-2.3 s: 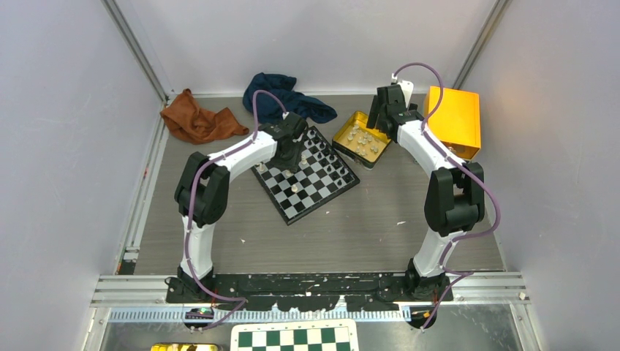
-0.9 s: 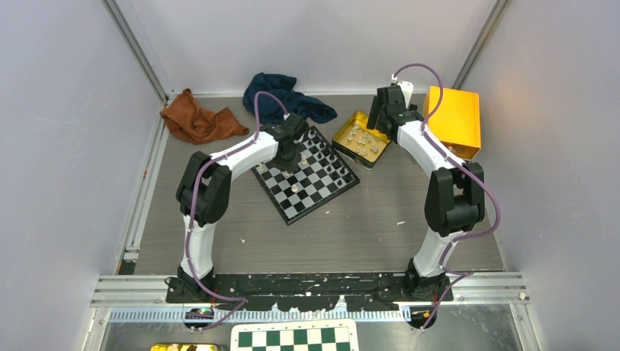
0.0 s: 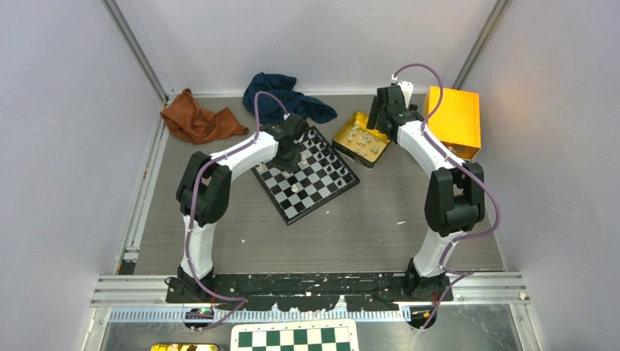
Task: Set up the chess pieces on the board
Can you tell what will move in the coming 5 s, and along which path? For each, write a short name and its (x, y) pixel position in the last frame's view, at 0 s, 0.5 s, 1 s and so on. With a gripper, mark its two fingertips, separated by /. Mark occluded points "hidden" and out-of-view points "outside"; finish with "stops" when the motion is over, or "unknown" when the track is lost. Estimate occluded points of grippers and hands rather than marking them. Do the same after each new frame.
white chess piece: (288, 173) (285, 172) hidden hidden hidden (271, 180) stops
robot's left gripper: (286, 170)/(289, 171) (283, 172)/(285, 172) (276, 176)/(279, 177) (272, 180)/(275, 181) stops

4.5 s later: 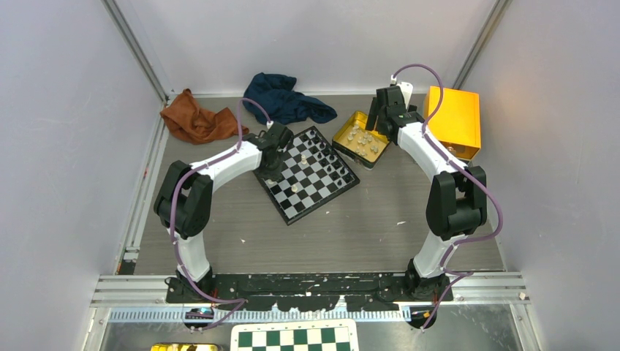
white chess piece: (294, 187) (294, 187) (294, 187) (294, 187) (294, 187) (294, 187) (294, 187) (294, 187) (294, 187) hidden (268, 165)
robot's left gripper: (268, 178)/(273, 179) (267, 178)/(274, 179) (265, 176)/(275, 179) (267, 164)/(283, 167) (285, 170)/(300, 176) (289, 178)/(300, 182) (292, 183)/(299, 186) (294, 185)/(297, 186) (292, 184)/(294, 185) (288, 162)/(290, 163) (270, 160)/(272, 161)

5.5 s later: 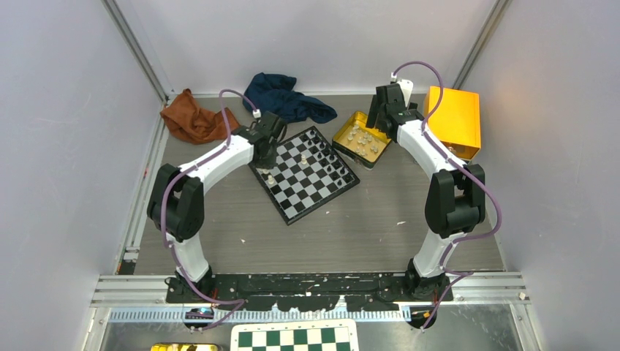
robot's left gripper: (265, 167)/(267, 167) (262, 171)/(264, 171) (264, 172)/(266, 172) (264, 171)/(266, 171) (264, 171)/(266, 171) (263, 173)/(266, 173) (264, 172)/(266, 172) (263, 172)/(267, 172) (262, 172)/(267, 171) (260, 169)/(267, 169) (253, 160)/(266, 159)
robot's right gripper: (376, 123)/(400, 129) (376, 123)/(400, 129) (376, 124)/(400, 129) (376, 124)/(400, 129) (376, 124)/(400, 129) (376, 124)/(400, 129) (376, 125)/(399, 130) (376, 125)/(399, 130) (376, 125)/(399, 130) (375, 126)/(400, 130) (353, 124)/(378, 124)

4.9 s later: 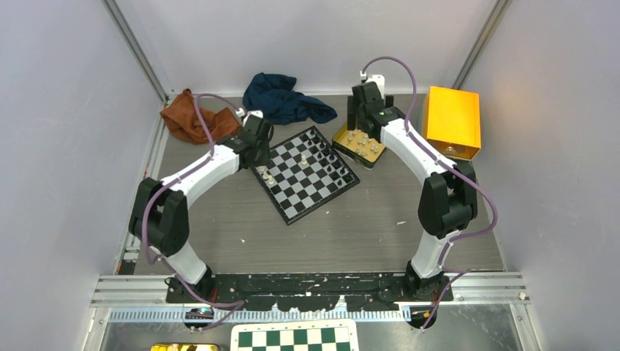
robot's left gripper: (256, 161)/(265, 160) (242, 162)/(262, 159) (234, 166)/(255, 162) (233, 168)/(254, 164) (232, 167)/(253, 163) (232, 167)/(253, 163) (232, 167)/(253, 163) (227, 166)/(249, 161) (219, 164)/(243, 158) (215, 164)/(240, 158) (212, 164)/(237, 158)
robot's right gripper: (357, 123)/(381, 123) (318, 143)/(340, 138) (301, 155)/(320, 149) (298, 158)/(315, 151) (297, 159)/(311, 154) (301, 159)/(306, 157) (302, 159)/(306, 158) (299, 163)/(302, 162) (287, 177)/(290, 175) (278, 185)/(281, 182) (274, 185)/(277, 183)

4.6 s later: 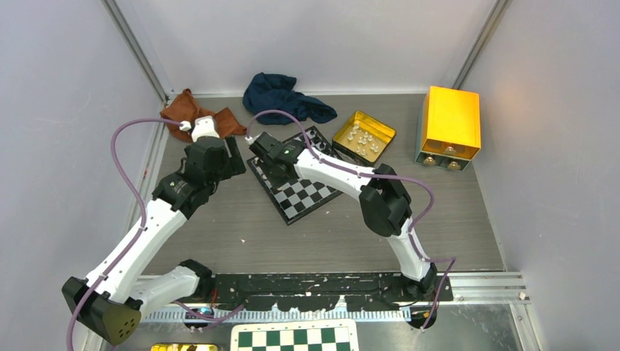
robot's left gripper: (215, 164)/(239, 158) (212, 164)/(236, 158) (211, 164)/(236, 158) (211, 164)/(236, 158) (211, 164)/(236, 158) (211, 164)/(236, 158) (211, 164)/(235, 157) (207, 163)/(232, 155) (203, 149)/(232, 139) (213, 136)/(244, 127) (217, 138)/(247, 130)
robot's right gripper: (277, 184)/(280, 182) (274, 185)/(278, 183) (274, 186)/(277, 184) (273, 188)/(276, 185) (273, 188)/(276, 186) (272, 189)/(277, 185) (271, 190)/(278, 185) (272, 190)/(281, 185) (267, 169)/(283, 160) (310, 120)/(337, 117) (339, 110)/(359, 111)

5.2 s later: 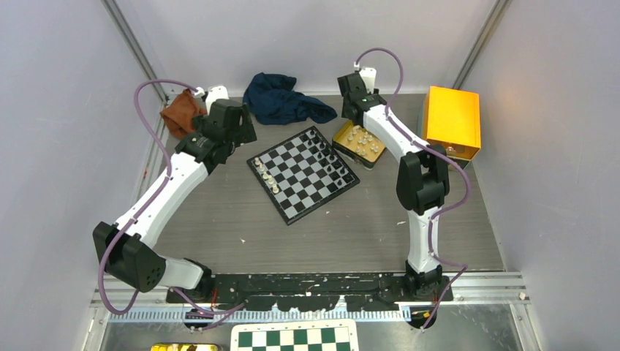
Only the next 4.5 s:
robot's left gripper: (217, 138)/(246, 130) (218, 139)/(246, 131) (218, 139)/(246, 131) (218, 140)/(247, 132) (219, 139)/(248, 133) (220, 138)/(248, 131) (220, 137)/(249, 131) (219, 138)/(247, 131) (215, 145)/(244, 138) (208, 149)/(236, 141)
robot's right gripper: (352, 113)/(367, 115) (348, 122)/(358, 123) (348, 128)/(355, 129) (348, 133)/(355, 134) (349, 133)/(355, 134) (350, 132)/(354, 133) (350, 133)/(353, 133) (354, 130)/(357, 131) (342, 125)/(345, 125) (304, 160)/(307, 160)

